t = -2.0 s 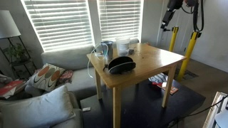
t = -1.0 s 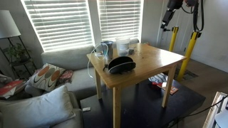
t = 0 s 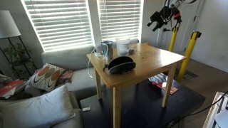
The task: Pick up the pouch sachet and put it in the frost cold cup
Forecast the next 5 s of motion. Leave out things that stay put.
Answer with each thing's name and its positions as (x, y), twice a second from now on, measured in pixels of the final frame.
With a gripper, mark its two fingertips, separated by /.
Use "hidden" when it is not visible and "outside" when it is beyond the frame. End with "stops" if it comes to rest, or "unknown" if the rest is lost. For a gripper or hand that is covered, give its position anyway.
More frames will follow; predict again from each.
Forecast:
gripper: (153, 31)/(148, 27) (145, 40)/(140, 35) (145, 40)/(140, 35) (143, 45)/(138, 40) (137, 47)/(133, 43) (133, 49)/(129, 44) (131, 50)/(127, 45) (129, 50)/(127, 47) (127, 49)/(127, 49) (126, 49)/(126, 49) (127, 43)/(127, 43)

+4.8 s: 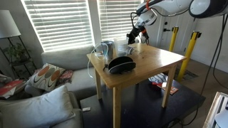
pouch sachet with green cap: (127, 49) (128, 44) (128, 39) (129, 34) (130, 31) (126, 30) (123, 29) (120, 31) (118, 37) (116, 45) (115, 50)
white cable: (96, 55) (96, 55) (96, 55) (96, 55) (96, 55) (96, 55) (96, 55) (96, 55) (96, 55) (95, 59) (93, 63)
gripper: (126, 47)/(126, 47) (127, 40)/(127, 40) (127, 37)/(127, 37) (128, 29)/(128, 29) (129, 26)/(129, 26) (126, 22)/(126, 22) (123, 24)/(123, 24) (119, 27)/(119, 27) (116, 31)/(116, 31) (116, 40)/(116, 41) (117, 39)/(117, 42)

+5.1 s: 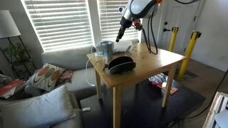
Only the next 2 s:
gripper: (117, 39)/(117, 42) (121, 36)/(119, 40) (130, 36)/(124, 38) (143, 45)/(136, 46) (145, 48)/(138, 49)

